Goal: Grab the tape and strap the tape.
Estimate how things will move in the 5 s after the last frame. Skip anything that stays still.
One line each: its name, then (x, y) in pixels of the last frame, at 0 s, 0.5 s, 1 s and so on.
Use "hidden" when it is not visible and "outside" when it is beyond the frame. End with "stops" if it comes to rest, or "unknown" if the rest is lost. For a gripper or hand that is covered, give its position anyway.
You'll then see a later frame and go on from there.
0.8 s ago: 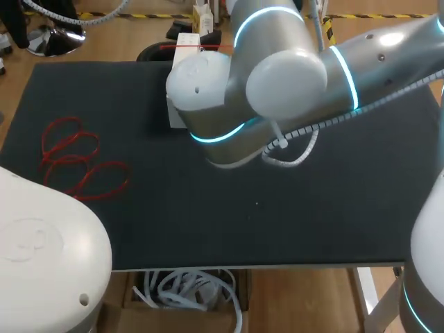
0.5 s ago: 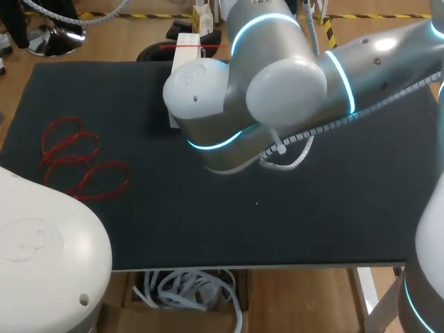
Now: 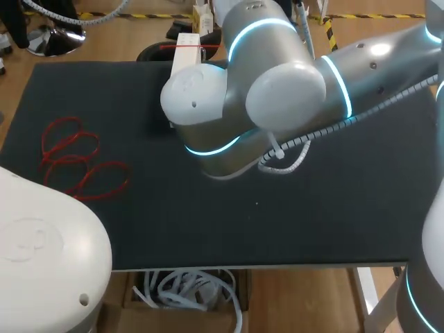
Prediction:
thin red tape strand: hidden hidden hidden hidden hidden hidden hidden hidden hidden (160, 65) (107, 99)
robot's left gripper: outside outside outside outside outside outside outside outside outside (139, 26) (69, 90)

